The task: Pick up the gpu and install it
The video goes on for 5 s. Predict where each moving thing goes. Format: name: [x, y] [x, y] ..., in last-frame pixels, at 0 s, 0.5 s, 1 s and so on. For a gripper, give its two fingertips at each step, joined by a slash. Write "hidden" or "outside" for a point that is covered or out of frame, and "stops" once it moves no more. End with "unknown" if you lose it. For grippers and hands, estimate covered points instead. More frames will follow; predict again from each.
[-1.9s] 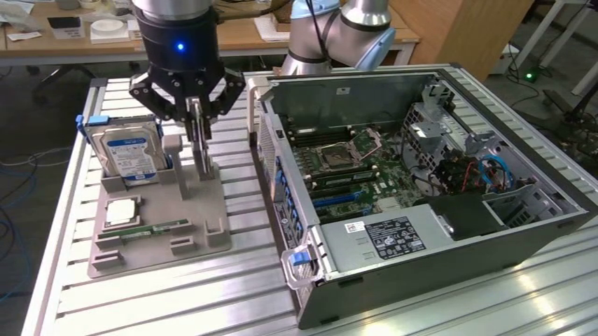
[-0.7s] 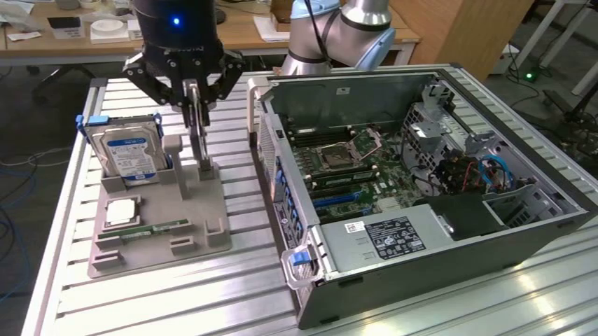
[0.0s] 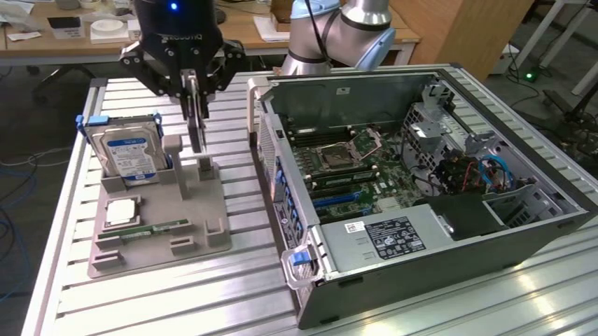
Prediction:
graphics card: [194, 110] [193, 105] [192, 101] [192, 98] [192, 98] [192, 98] [197, 97] [204, 97] [208, 96] [212, 96] [216, 96]
gripper: [203, 115]/[189, 116] [203, 110]/[188, 111] [202, 104]/[187, 106] [202, 103]/[187, 104] [202, 103]/[187, 104] [202, 103]/[187, 104] [207, 103]/[192, 104] [212, 102]/[197, 103] [216, 102]/[201, 103] [220, 102]/[205, 103] [223, 101]/[208, 102]

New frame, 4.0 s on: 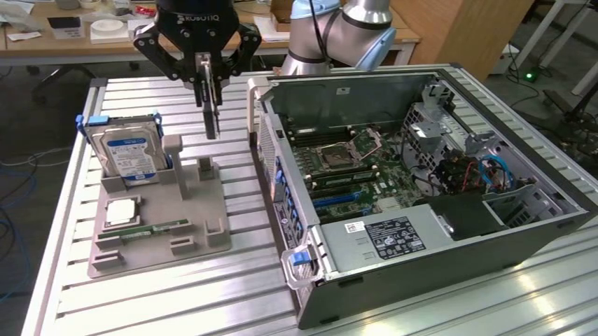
graphics card: [208, 96] [212, 96] [216, 96] [220, 95] [223, 95] [227, 95] [230, 95] [234, 94] [236, 94] [240, 94] [245, 94]
gripper: [216, 102]/[201, 103] [220, 102]/[205, 103] [223, 101]/[208, 102] [226, 101]/[212, 102] [230, 101]/[215, 102] [233, 101]/[219, 102] [236, 100]/[222, 101] [239, 100]/[225, 101] [241, 100]/[227, 101] [245, 100]/[231, 101] [249, 100]/[235, 101]

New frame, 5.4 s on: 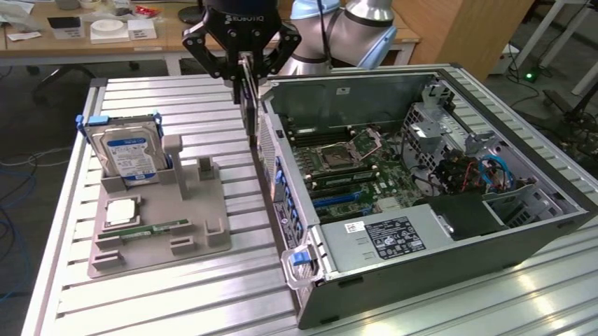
graphics card: [248, 94] [252, 94] [255, 94] [258, 94] [261, 94] [264, 94] [267, 95] [269, 96] [271, 96] [274, 96] [277, 96]
gripper: [251, 99]/[238, 100] [255, 99]/[241, 100] [257, 99]/[244, 100] [260, 99]/[247, 100] [263, 100]/[250, 101] [266, 100]/[253, 101] [268, 101]/[255, 102] [270, 101]/[257, 102] [272, 101]/[259, 102] [275, 101]/[262, 102] [278, 101]/[265, 103]

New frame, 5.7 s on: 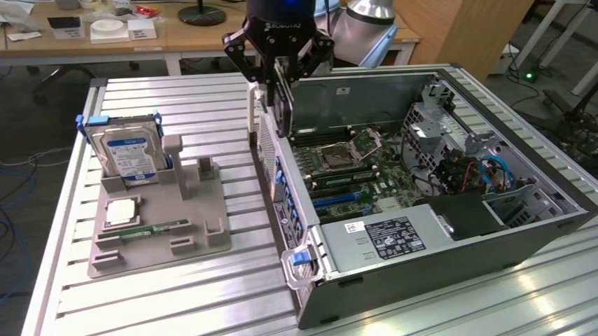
graphics card: [282, 96] [286, 96] [289, 97] [292, 97] [296, 97] [299, 98] [302, 98] [306, 98] [309, 98] [313, 99] [316, 99]
gripper: [283, 101]/[270, 103] [287, 101]/[274, 103] [290, 101]/[277, 103] [293, 101]/[280, 103] [296, 101]/[283, 103] [299, 101]/[286, 103] [302, 101]/[289, 103] [305, 101]/[292, 103] [308, 101]/[295, 103] [311, 101]/[299, 103] [314, 101]/[302, 103]

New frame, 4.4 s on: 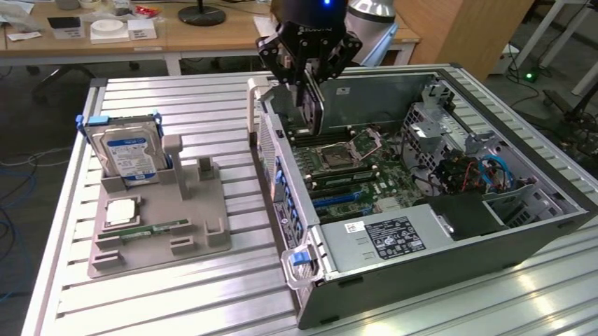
graphics card: [312, 99] [315, 99] [319, 99] [321, 99] [324, 99] [329, 100] [333, 100] [337, 100] [341, 101] [345, 101] [348, 102]
gripper: [310, 101]/[298, 103] [313, 101]/[301, 103] [316, 101]/[304, 103] [319, 101]/[307, 103] [322, 101]/[310, 103] [326, 101]/[314, 103] [331, 101]/[319, 102] [337, 101]/[325, 102] [340, 101]/[329, 102] stops

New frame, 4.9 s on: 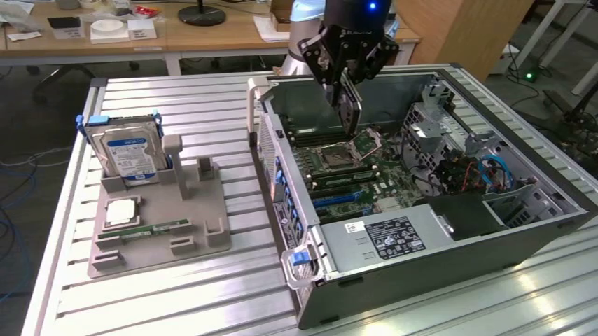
graphics card: [348, 102] [348, 102] [348, 102] [349, 102] [349, 102] [351, 102] [353, 102] [357, 102] [361, 102] [364, 102] [366, 102]
gripper: [344, 101]/[332, 102] [344, 101]/[333, 102] [344, 101]/[333, 102] [344, 102]/[332, 103] [344, 102]/[332, 103] [346, 102]/[334, 103] [348, 102]/[336, 103] [352, 102]/[341, 103] [355, 102]/[343, 103] [357, 101]/[346, 102] [360, 101]/[349, 102]

